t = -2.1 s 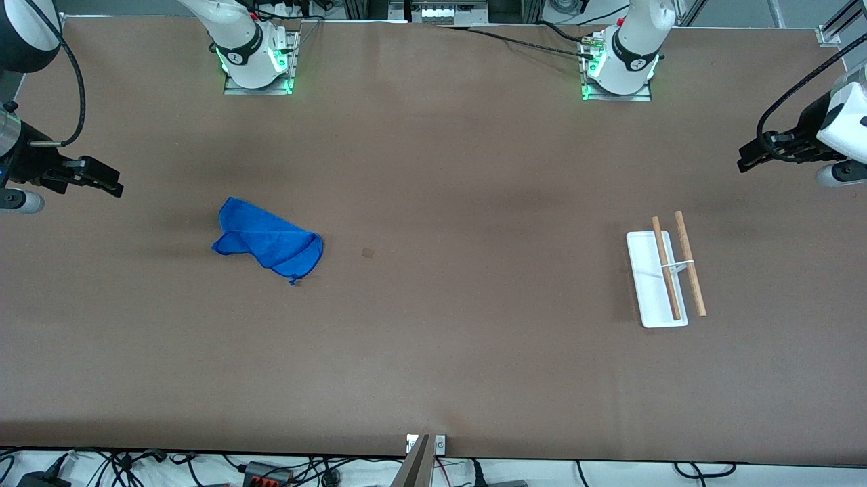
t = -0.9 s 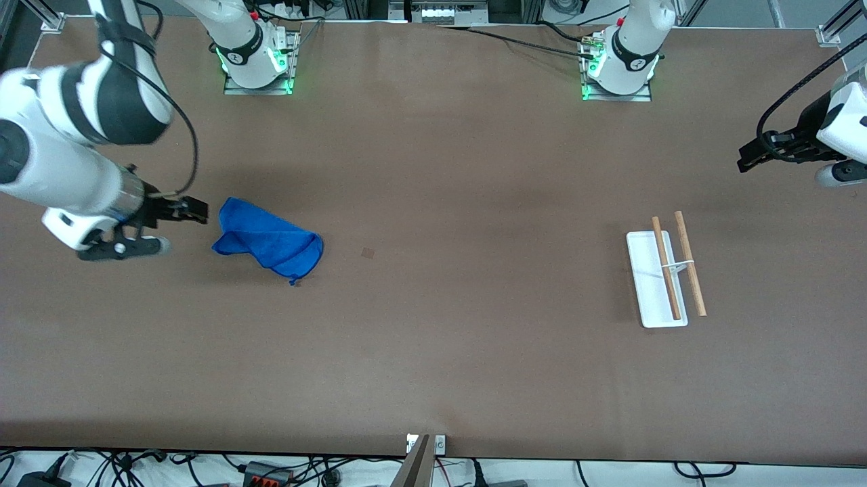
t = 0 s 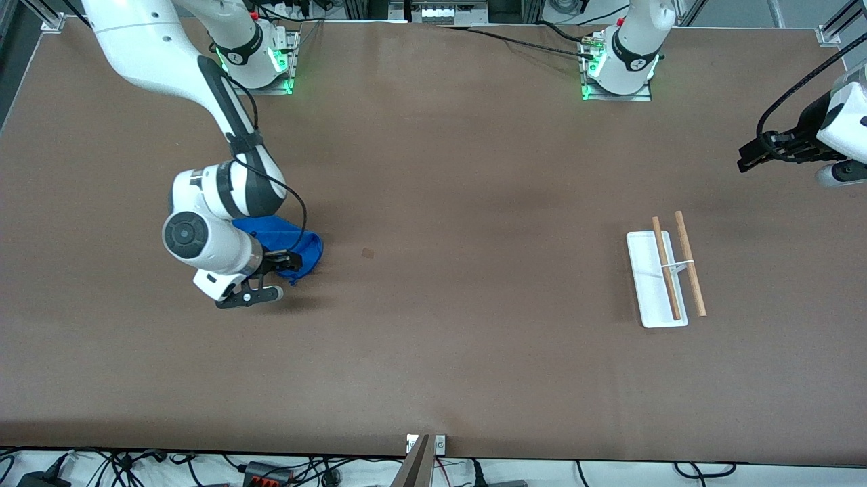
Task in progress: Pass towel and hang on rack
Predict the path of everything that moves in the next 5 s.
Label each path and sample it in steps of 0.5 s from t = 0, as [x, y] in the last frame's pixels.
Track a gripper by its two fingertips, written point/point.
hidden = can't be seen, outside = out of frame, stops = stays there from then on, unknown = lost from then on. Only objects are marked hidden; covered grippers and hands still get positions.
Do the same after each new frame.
blue towel: [270, 239] [270, 239] [270, 239] [270, 240] [275, 243] [299, 261] [368, 291] [436, 267] [503, 243] [509, 219] [522, 213]
robot's left gripper: [742, 167]/[793, 159] [742, 167]/[793, 159] [742, 167]/[793, 159] [742, 167]/[793, 159] [742, 167]/[793, 159] [741, 167]/[792, 159] [740, 167]/[791, 158] [735, 158]/[787, 151] [699, 169]/[743, 183] [654, 196]/[677, 230] [613, 207]/[624, 243]
robot's right gripper: [256, 274]/[293, 268] [279, 278]/[310, 274] [282, 277]/[309, 274] [285, 278]/[307, 275] [295, 280]/[297, 280] [296, 294]/[298, 294] [376, 270]/[378, 269] [457, 238]/[459, 237] [517, 199]/[519, 198] [526, 193]/[527, 192] [537, 183]/[539, 182]

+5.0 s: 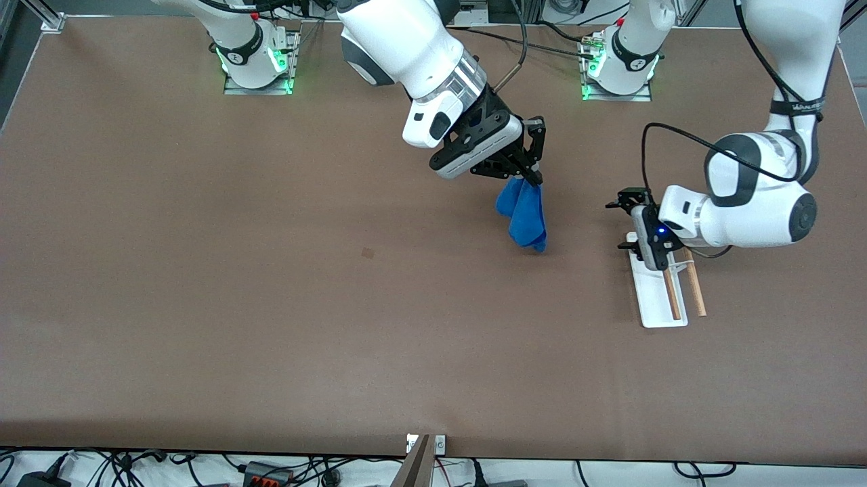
blue towel: [523, 212] [516, 214] [515, 219] [511, 219] [514, 218] [513, 216] [514, 219] [523, 233] [553, 259] [623, 266] [659, 266]
robot's left gripper: [609, 206]/[620, 243] [581, 212]/[588, 250] [549, 220]/[551, 257] [527, 223]/[528, 260] [520, 222]/[521, 259] [505, 221]/[505, 249] [506, 241]/[506, 243] [526, 243]/[526, 244] [566, 242]/[566, 243] [660, 248]/[661, 249] [705, 249]/[706, 250]
robot's right gripper: [537, 183]/[539, 182] [537, 184]/[539, 183] [536, 185]/[539, 184] [536, 186]/[538, 184] [536, 186]/[538, 185] [536, 186]/[538, 185] [536, 187]/[538, 185] [520, 199]/[537, 191] [424, 238]/[472, 225] [291, 270]/[338, 269] [209, 281]/[256, 288]

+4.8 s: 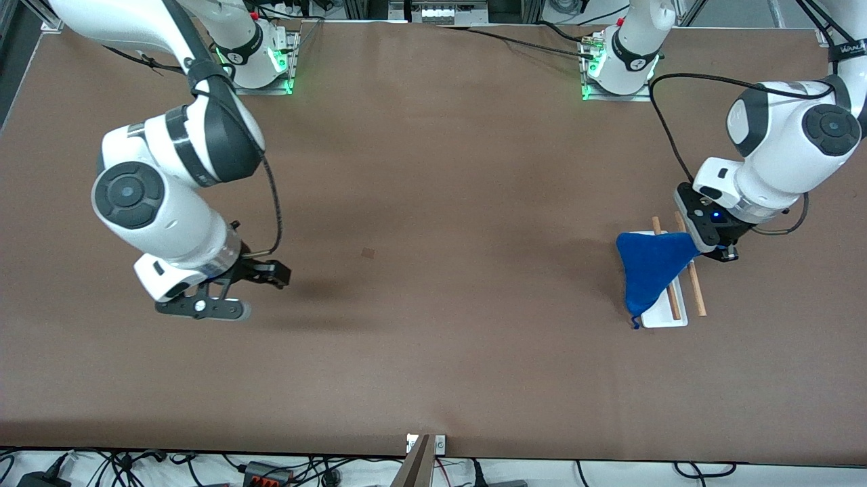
blue towel: [653, 266] [669, 264] stops
robot's left gripper: [693, 249]/[693, 250] [724, 253]/[725, 254] [726, 259]/[726, 259] [739, 263]/[739, 264] [732, 258]/[741, 269] [727, 241]/[752, 273] [715, 210]/[749, 239] [688, 189]/[729, 206] [699, 177]/[741, 188] [707, 166]/[753, 170] [709, 152]/[758, 152]
robot's right gripper: [230, 281]/[277, 285] [147, 279]/[197, 284] [61, 239]/[115, 241] [59, 218]/[112, 220] [66, 200]/[118, 202] [66, 203]/[118, 205] [64, 200]/[117, 200] stops

